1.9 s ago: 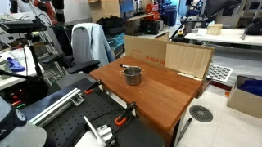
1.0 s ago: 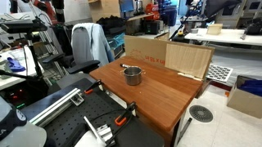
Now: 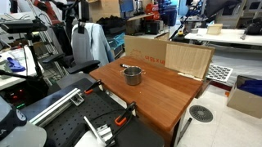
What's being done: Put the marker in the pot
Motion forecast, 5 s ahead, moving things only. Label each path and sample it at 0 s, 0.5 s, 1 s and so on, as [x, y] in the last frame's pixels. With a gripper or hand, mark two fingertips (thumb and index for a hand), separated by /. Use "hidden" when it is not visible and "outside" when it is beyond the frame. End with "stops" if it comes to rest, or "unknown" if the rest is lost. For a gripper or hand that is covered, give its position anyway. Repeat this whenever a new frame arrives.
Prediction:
gripper: [81, 33]/[70, 33] [99, 38]/[83, 39] [114, 38]/[97, 41] [122, 39]/[108, 42] [125, 41]/[115, 46] [120, 50]/[112, 56] [122, 57]/[114, 62] [125, 61]/[116, 66] [128, 63]/[119, 67] [129, 66]/[120, 70] [128, 68]/[125, 70]

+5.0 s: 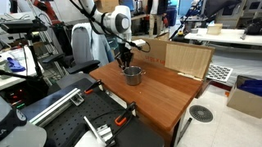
black and white marker: [126, 67] [124, 62] [123, 57] [122, 53] [121, 49] [121, 50] [122, 54] [123, 59] [126, 64] [129, 67] [132, 69]
human hand on the right: [165, 24]/[166, 26] [154, 28]/[155, 30] [144, 32]/[145, 35] outside outside outside outside outside outside outside outside
gripper: [128, 68]/[125, 70] [125, 68]/[124, 69] [124, 61]/[123, 62] [124, 50]/[122, 51] [122, 47]/[120, 48] [119, 47]/[117, 48] [120, 51]/[118, 52] [124, 57]/[121, 58] [126, 62]/[123, 64] [129, 67]/[126, 68] [132, 67]/[130, 68]

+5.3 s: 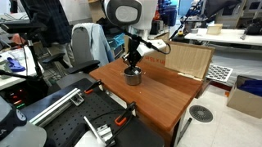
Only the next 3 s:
grey office chair with light blue shirt: [82, 61] [83, 61] [85, 60] [87, 59] [90, 58] [92, 56] [94, 55]
human hand on the right: outside outside [76, 45]/[79, 47] [73, 46]/[76, 48] [70, 47]/[73, 50] [74, 45]/[77, 47] [80, 43]/[83, 45]
human hand on the left: [16, 38]/[14, 41] outside outside outside outside [49, 39]/[50, 42] [22, 42]/[21, 45]
gripper: [133, 68]/[130, 69] [135, 68]/[129, 71] [138, 65]/[126, 70] [138, 61]/[127, 66] [136, 47]/[126, 53] stops

